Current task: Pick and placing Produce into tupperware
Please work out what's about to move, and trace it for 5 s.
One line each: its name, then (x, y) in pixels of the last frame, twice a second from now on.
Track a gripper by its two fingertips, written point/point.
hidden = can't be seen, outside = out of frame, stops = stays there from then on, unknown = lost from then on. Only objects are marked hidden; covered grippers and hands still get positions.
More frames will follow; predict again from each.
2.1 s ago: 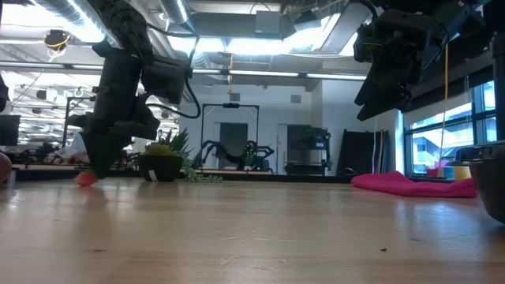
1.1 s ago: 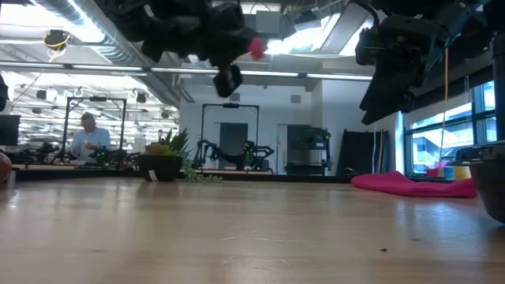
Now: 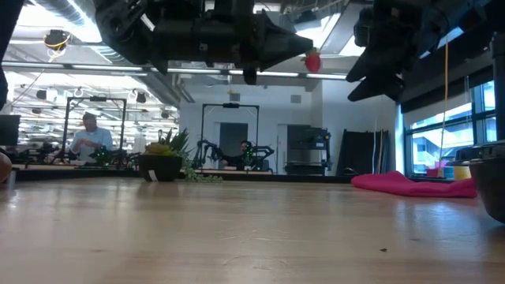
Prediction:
red strawberry: (312, 61) (312, 59) (311, 58) (310, 57) (310, 57) (311, 57) (311, 57) (323, 58) (379, 67) hidden hidden
robot's left gripper: (312, 45)/(312, 45) (309, 49)/(309, 49) (308, 42)/(308, 42) (308, 42)/(308, 42) (309, 40)/(309, 40) (309, 40)/(309, 40) (309, 40)/(309, 40) (308, 42)/(309, 38) outside (306, 7)/outside (307, 23)/(306, 3)
robot's right gripper: (348, 82)/(349, 100) (326, 49)/(325, 69) (324, 47)/(322, 67) (324, 43)/(321, 67) (314, 46)/(308, 68) (304, 52)/(299, 70) (302, 56)/(300, 64) (302, 56)/(300, 64) (337, 73)/(334, 86) outside outside

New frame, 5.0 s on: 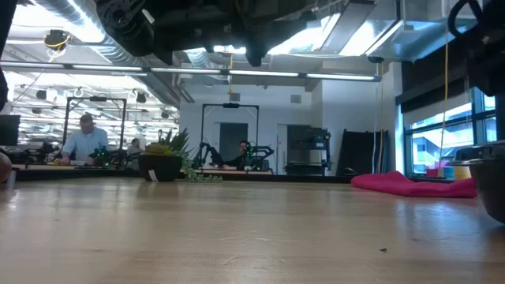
robot's left gripper: (307, 23)/(306, 3) (306, 25)/(306, 7) (306, 24)/(306, 5) (280, 11)/outside (201, 64)/(197, 42) (135, 113)/(137, 104) (110, 121)/(113, 111) (101, 122)/(96, 110) (66, 124)/(36, 114) (69, 123)/(40, 114) (45, 121)/(0, 113)
robot's right gripper: outside outside outside (430, 47)/(421, 71) (347, 39)/(341, 53) (336, 35)/(328, 48) (338, 38)/(330, 52) (341, 44)/(333, 57) stops

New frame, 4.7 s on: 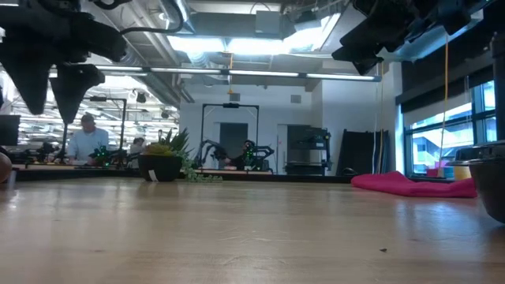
round brown produce: (2, 168) (2, 168) (2, 168) (2, 168) (3, 168) (3, 170) (3, 170) (4, 169) (4, 168) (87, 101) (225, 14)
robot's left gripper: (68, 123)/(37, 114) (39, 121)/outside (16, 155)/outside (7, 167)/outside outside outside outside outside outside (3, 165)/outside (241, 36)/(233, 0)

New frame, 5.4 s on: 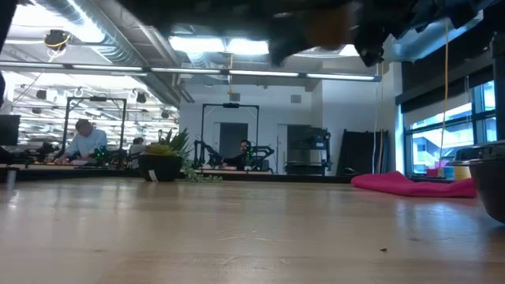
robot's left gripper: (344, 31)/outside outside outside outside outside outside outside outside outside outside (173, 16)/outside
robot's right gripper: (343, 25)/(336, 41) (350, 12)/(342, 29) (345, 19)/(339, 34) (345, 18)/(339, 34) (350, 30)/(344, 45) (350, 30)/(345, 46) (350, 30)/(345, 45) (352, 34)/(347, 49) (352, 33)/(347, 48) (376, 9)/(369, 23) (410, 17)/(400, 30)

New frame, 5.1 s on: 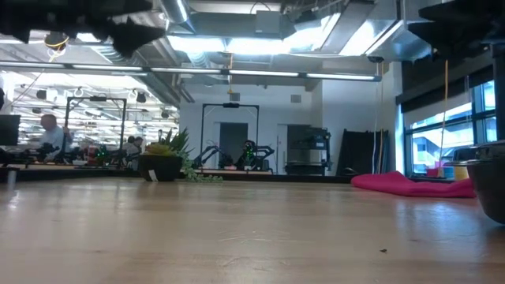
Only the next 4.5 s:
robot's left gripper: (166, 29)/(153, 4) (144, 48)/(127, 25) (138, 55)/(120, 33) (138, 64)/(120, 43) stops
robot's right gripper: (416, 15)/(406, 28) (414, 30)/(404, 41) (404, 35)/(395, 44) (399, 45)/(391, 54) (399, 51)/(390, 60) (398, 54)/(390, 67) stops

